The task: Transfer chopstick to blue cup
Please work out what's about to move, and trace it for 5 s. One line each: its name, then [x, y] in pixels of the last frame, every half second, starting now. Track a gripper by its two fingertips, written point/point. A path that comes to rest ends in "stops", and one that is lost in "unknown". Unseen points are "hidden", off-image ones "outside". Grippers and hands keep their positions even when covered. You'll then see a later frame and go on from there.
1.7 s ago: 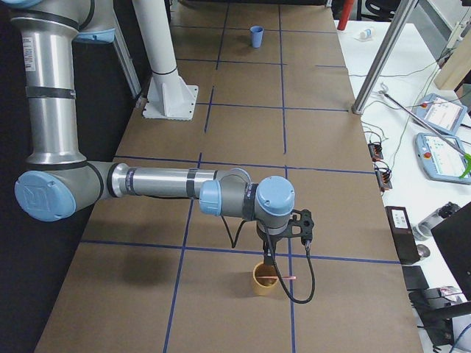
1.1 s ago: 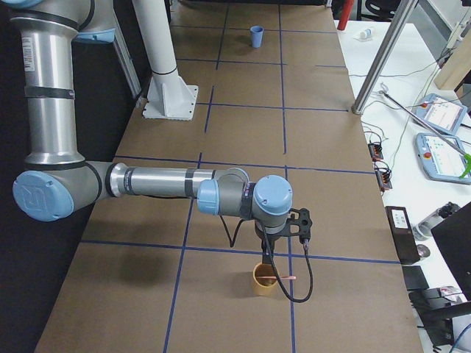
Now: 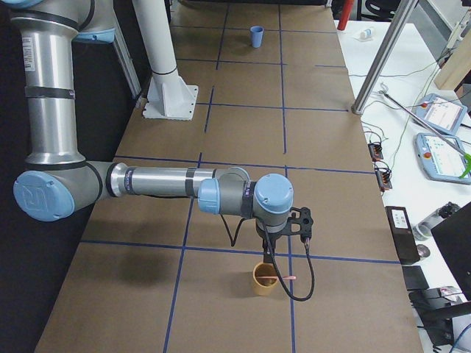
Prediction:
blue cup: [256, 37] [256, 37] [256, 37] [256, 37] [256, 37] [256, 37] [256, 37] [257, 36] [260, 34] [263, 31] [263, 61]
robot's left gripper: outside outside outside [266, 7]/[269, 10] [260, 18]/[261, 23] [256, 25]/[256, 31] [255, 26]/[255, 32] [255, 29]/[255, 32] [255, 29]/[255, 29] [259, 23]/[259, 23] [261, 48]/[261, 49]
robot's right gripper: [268, 228]/[268, 256] [269, 226]/[269, 254] [269, 225]/[269, 253] [269, 225]/[269, 253] [269, 224]/[269, 252] [269, 223]/[269, 251] [269, 223]/[270, 251] [270, 223]/[270, 250] [270, 222]/[270, 250] [274, 212]/[276, 239] [272, 211]/[274, 239]

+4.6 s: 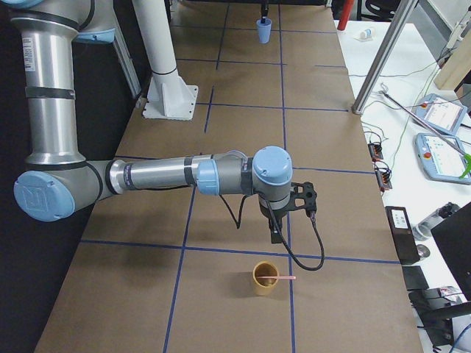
blue cup: [263, 31] [263, 68] [261, 83] [259, 95] [257, 97] stops
robot's left gripper: [261, 24]/[261, 25] [260, 55]/[260, 55] [261, 80]/[261, 80] [257, 87]/[257, 87] [254, 90]/[254, 90] [253, 83]/[255, 88] [263, 67]/[266, 74] [268, 55]/[271, 61] stops
robot's right gripper: [274, 211]/[276, 238] [272, 212]/[274, 239] [271, 212]/[272, 239] [271, 212]/[272, 239] [271, 212]/[272, 239] [271, 211]/[273, 238] [269, 214]/[271, 241] [259, 241]/[260, 269] [267, 253]/[263, 282] [276, 262]/[272, 290] [279, 267]/[275, 296]

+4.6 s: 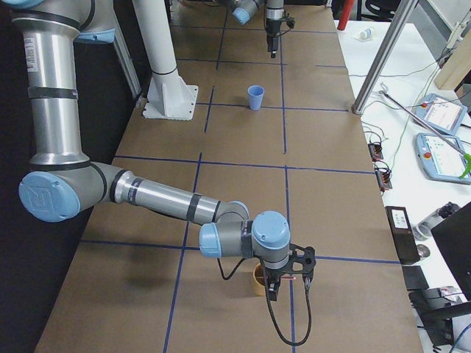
pink chopstick: [275, 277] [275, 277] [275, 277] [276, 277] [278, 277] [280, 277] [280, 276] [283, 246] [288, 197] [293, 147] [286, 121]
tan wooden cup: [265, 279] [265, 279] [265, 279] [265, 280] [265, 284] [266, 288] stops
robot's left gripper: [269, 54]/[272, 59] [269, 54]/[272, 59] [269, 54]/[272, 59] [269, 53]/[272, 59] [268, 54]/[272, 59] [268, 54]/[272, 59] [268, 53]/[272, 59] [268, 53]/[271, 58] [275, 41]/[277, 47] [289, 21]/[288, 28] [294, 4]/[291, 12]
robot's right gripper: [278, 263]/[273, 291] [278, 268]/[274, 296] [278, 271]/[275, 295] [281, 274]/[279, 292] [284, 277]/[284, 284] [289, 275]/[289, 278] [292, 272]/[292, 275] [290, 260]/[289, 263] [301, 208]/[301, 210] [306, 151]/[305, 153] [295, 111]/[294, 113]

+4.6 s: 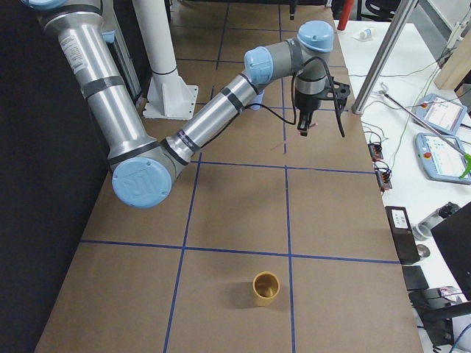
pink chopstick: [294, 137] [284, 117] [274, 97] [264, 77] [264, 71] [264, 76] [263, 84] [262, 91] stops
robot's left gripper: [291, 17]/[290, 24] [293, 1]/[290, 9] outside/[283, 2] outside/[281, 2] outside/[281, 2] outside/[281, 2] outside/[281, 2] outside/[281, 2] outside/[281, 2] outside outside
robot's right gripper: [305, 141]/[304, 143] [291, 106]/[290, 107] [278, 86]/[277, 87] [268, 75]/[267, 77] [268, 67]/[267, 68] [271, 65]/[270, 66] [267, 71]/[266, 72] [265, 71]/[264, 75] [266, 63]/[262, 74] [275, 76]/[274, 89] [278, 127]/[282, 145]

